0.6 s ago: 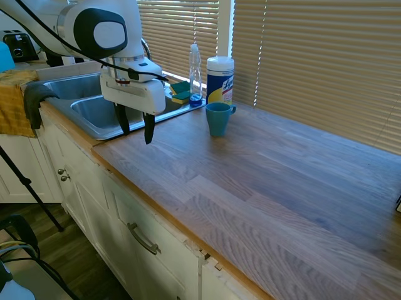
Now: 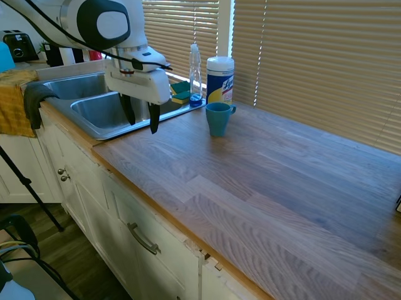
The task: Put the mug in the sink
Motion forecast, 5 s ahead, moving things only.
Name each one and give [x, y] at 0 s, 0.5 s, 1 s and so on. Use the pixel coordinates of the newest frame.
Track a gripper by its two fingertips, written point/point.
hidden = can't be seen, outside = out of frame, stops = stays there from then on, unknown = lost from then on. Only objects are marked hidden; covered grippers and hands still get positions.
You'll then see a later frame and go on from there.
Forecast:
teal mug: [219, 119] [219, 119] [219, 119] [219, 119] [219, 119] [218, 119] [216, 117] [214, 115] [186, 96] [147, 82] [132, 90]
gripper: [157, 129]/[137, 121] [183, 103]/[165, 95] [204, 95]/[188, 87] [215, 106]/[200, 98] [217, 116]/[203, 109] [215, 120]/[205, 114] [211, 119]/[207, 116] [208, 115]/[207, 115] [179, 90]/[179, 89] [147, 82]/[147, 82] [124, 87]/[124, 87]

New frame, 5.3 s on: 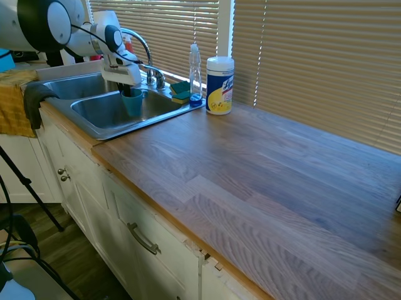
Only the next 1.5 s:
teal mug: [133, 103] [140, 124] hidden hidden
gripper: [128, 103]/[128, 103] [137, 122]/[137, 122] [138, 132]/[138, 132] [139, 130]/[137, 129]

